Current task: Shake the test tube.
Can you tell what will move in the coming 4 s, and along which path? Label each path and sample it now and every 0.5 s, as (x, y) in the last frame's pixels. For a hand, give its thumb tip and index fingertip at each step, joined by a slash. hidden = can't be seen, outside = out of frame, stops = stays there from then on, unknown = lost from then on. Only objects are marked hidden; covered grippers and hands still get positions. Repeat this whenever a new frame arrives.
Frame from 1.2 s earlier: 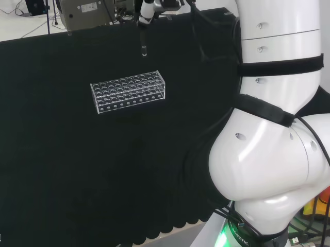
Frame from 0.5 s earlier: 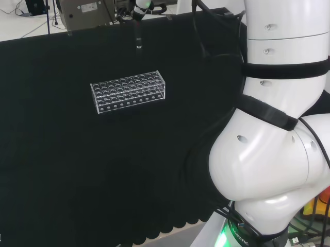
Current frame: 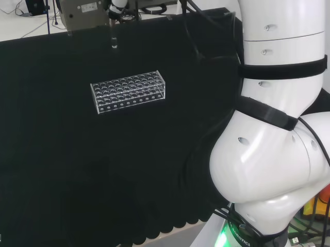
clear glass test tube: (113, 31) (124, 30) (158, 27) (171, 26) (149, 29) (114, 31) (127, 30) (154, 29) (180, 28)
white and black robot hand: (112, 17)/(109, 11) (122, 16)/(120, 11) (155, 14)/(154, 9) (168, 13)/(167, 7) (147, 16)/(145, 10) (113, 16)/(110, 10) (126, 16)/(123, 10) (151, 15)/(149, 9) (176, 15)/(175, 9)

